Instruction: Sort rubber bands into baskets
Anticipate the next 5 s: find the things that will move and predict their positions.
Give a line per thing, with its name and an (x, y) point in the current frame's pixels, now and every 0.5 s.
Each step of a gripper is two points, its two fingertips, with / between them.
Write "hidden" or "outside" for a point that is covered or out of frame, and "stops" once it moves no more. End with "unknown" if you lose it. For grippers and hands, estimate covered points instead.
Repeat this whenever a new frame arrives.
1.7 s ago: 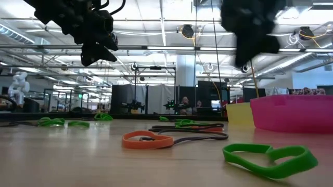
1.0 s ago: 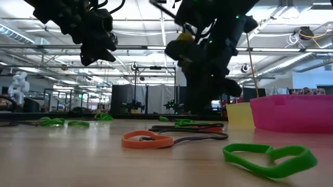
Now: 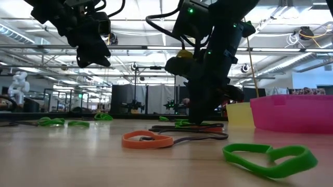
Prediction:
orange rubber band: (204, 128) (205, 117) (206, 106) (203, 88) (191, 49) (227, 55) (296, 78) hidden hidden hidden hidden
green rubber band: (188, 125) (186, 121) (185, 118) (183, 118) (185, 126) stops
dark brown rubber band: (186, 128) (186, 123) (186, 119) (185, 114) (180, 111) (174, 124) stops
robot's left gripper: (109, 66)/(109, 55) (109, 66)/(109, 56) (107, 67)/(107, 57) (107, 68)/(106, 58) (106, 67)/(105, 57) (103, 68)/(102, 58) (105, 67)/(105, 56) (121, 53)/(124, 41) (120, 54)/(125, 41) (101, 57)/(104, 43) (64, 68)/(60, 56)
robot's right gripper: (192, 124)/(196, 125) (195, 128)/(199, 129) (192, 137)/(194, 138) (199, 82)/(199, 82) (178, 42)/(178, 42) (220, 43)/(220, 43) (301, 85)/(301, 85) (308, 98)/(309, 97) (299, 98)/(300, 96) (212, 45)/(215, 55) (136, 95)/(145, 101)

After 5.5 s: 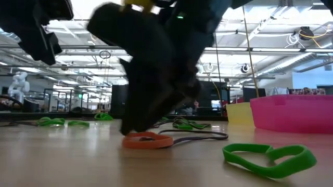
orange rubber band: (147, 140) (154, 130) (160, 72) (237, 75) (284, 77) hidden hidden hidden hidden hidden hidden
robot's left gripper: (50, 63)/(40, 49) (60, 60)/(53, 48) (68, 55)/(64, 42) (84, 49)/(83, 36) (102, 56)/(105, 46) (118, 55)/(124, 46) (123, 55)/(129, 46) (96, 93)/(104, 90) (94, 116)/(100, 116) (99, 117)/(104, 117) (99, 118)/(100, 118)
robot's right gripper: (126, 135)/(138, 135) (149, 143)/(151, 143) (154, 64)/(154, 64) (250, 42)/(250, 42) (293, 85)/(293, 85) (297, 89)/(298, 89) (294, 89)/(297, 89) (246, 63)/(253, 69) (203, 32)/(210, 43) (201, 40)/(208, 50) (201, 43)/(209, 52)

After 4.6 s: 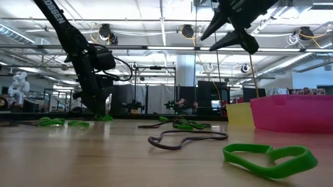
green rubber band: (103, 117) (101, 117) (135, 72) (191, 64) (241, 70) (243, 87) hidden hidden hidden hidden hidden
robot's left gripper: (99, 117)/(104, 117) (98, 117)/(99, 117) (137, 72)/(138, 72) (189, 66)/(189, 66) (241, 70)/(241, 70) (243, 86)/(243, 85) (245, 89)/(247, 87) (239, 88)/(244, 84) (203, 96)/(207, 93) (191, 114)/(195, 113) (185, 120)/(189, 121)
robot's right gripper: (201, 41)/(208, 51) (201, 43)/(209, 52) (201, 41)/(208, 51) (225, 40)/(233, 51) (258, 40)/(266, 49) (256, 43)/(264, 50) (241, 34)/(247, 41) (239, 27)/(243, 36) stops

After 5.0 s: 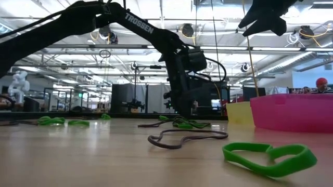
green rubber band: (184, 122) (183, 121) (183, 121) (183, 121) (182, 121) (198, 115) (225, 105) (252, 95) (252, 96) hidden hidden
robot's left gripper: (185, 120)/(189, 121) (177, 123)/(178, 124) (195, 108)/(195, 108) (191, 112)/(193, 112) (180, 123)/(182, 125) (184, 122)/(184, 122) (238, 81)/(238, 81) (256, 88)/(256, 88) (255, 91)/(257, 87) (245, 102)/(250, 97) (239, 81)/(244, 76)
robot's right gripper: (238, 29)/(242, 37) (234, 23)/(237, 31) (233, 19)/(236, 29) (234, 19)/(237, 29) (233, 19)/(236, 29) (233, 19)/(236, 28) (235, 20)/(238, 29) (235, 19)/(239, 30) (235, 19)/(239, 29) (236, 19)/(239, 29) (243, 16)/(242, 27)

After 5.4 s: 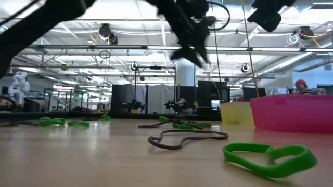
green rubber band: (79, 124) (79, 124) (79, 124) (79, 124) (78, 125) (90, 122) (168, 77) (213, 59) (234, 76) hidden hidden
robot's left gripper: (201, 67)/(206, 62) (155, 41)/(156, 35) (90, 90)/(83, 91) (68, 125)/(60, 129) (71, 127)/(60, 130) (73, 125)/(72, 125) (171, 68)/(171, 68) (215, 46)/(215, 46) (239, 73)/(239, 73) (241, 79)/(243, 76) (240, 85)/(243, 78)
robot's right gripper: (252, 9)/(247, 21) (241, 5)/(239, 18) (213, 7)/(215, 22) outside/(198, 16) outside/(198, 15) outside/(204, 16) (243, 10)/(243, 24) (263, 9)/(263, 20) (267, 17)/(267, 27) (270, 21)/(270, 31) (269, 21)/(270, 31)

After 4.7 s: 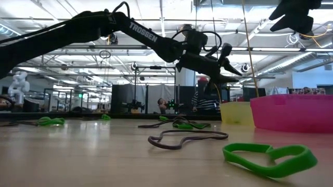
green rubber band: (187, 126) (187, 126) (187, 126) (187, 126) (187, 126) (187, 126) (187, 126) (187, 126) (188, 126) (187, 125) (199, 75)
robot's left gripper: (241, 80)/(244, 74) (240, 82)/(243, 75) (213, 67)/(218, 61) (173, 65)/(172, 62) (173, 92)/(172, 91) (180, 113)/(179, 115) (185, 119)/(182, 122) (186, 122)/(181, 124) (182, 130)/(177, 132) (181, 129)/(180, 129) (206, 60)/(206, 60)
robot's right gripper: (270, 21)/(270, 31) (269, 21)/(270, 31) (263, 20)/(264, 30) (247, 22)/(248, 32) (239, 22)/(241, 33) stops

